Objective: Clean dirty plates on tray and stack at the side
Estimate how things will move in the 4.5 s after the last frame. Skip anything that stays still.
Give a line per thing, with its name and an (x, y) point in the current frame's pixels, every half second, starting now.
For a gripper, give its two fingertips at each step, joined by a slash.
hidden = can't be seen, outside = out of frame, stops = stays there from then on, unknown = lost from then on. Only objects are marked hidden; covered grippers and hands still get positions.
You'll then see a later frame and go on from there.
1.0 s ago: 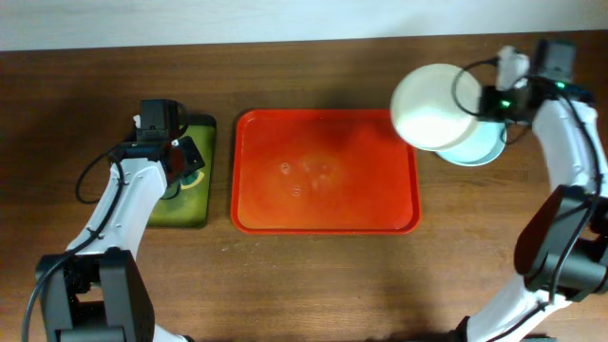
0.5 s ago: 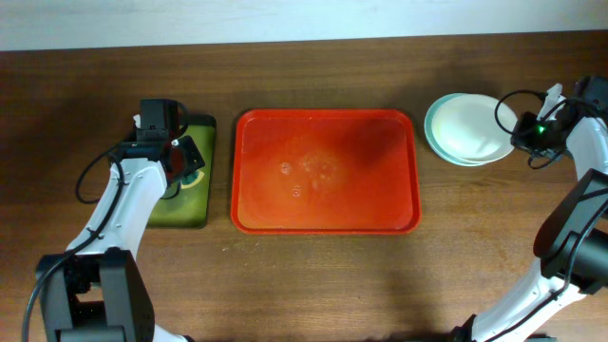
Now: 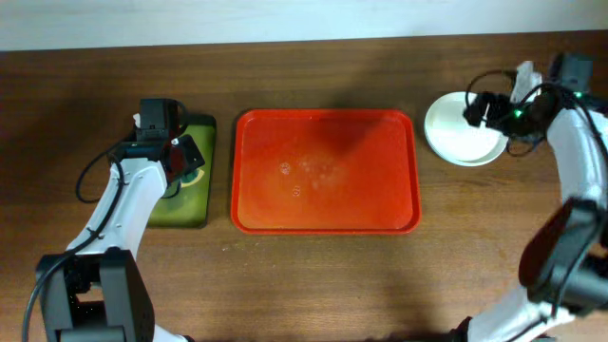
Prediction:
robot's left gripper: (182, 162)/(182, 162) (168, 164)/(187, 153) (172, 196)/(220, 185) (177, 226)/(224, 217) (179, 252)/(226, 242) (179, 252)/(226, 242) (179, 252)/(226, 242) (186, 214)/(235, 224) (161, 216)/(212, 217) (156, 218)/(208, 216)
robot's right gripper: (462, 110)/(499, 121) (360, 143)/(393, 143) (412, 194)/(461, 189) (399, 188)/(443, 188) (414, 208)/(461, 204) stops

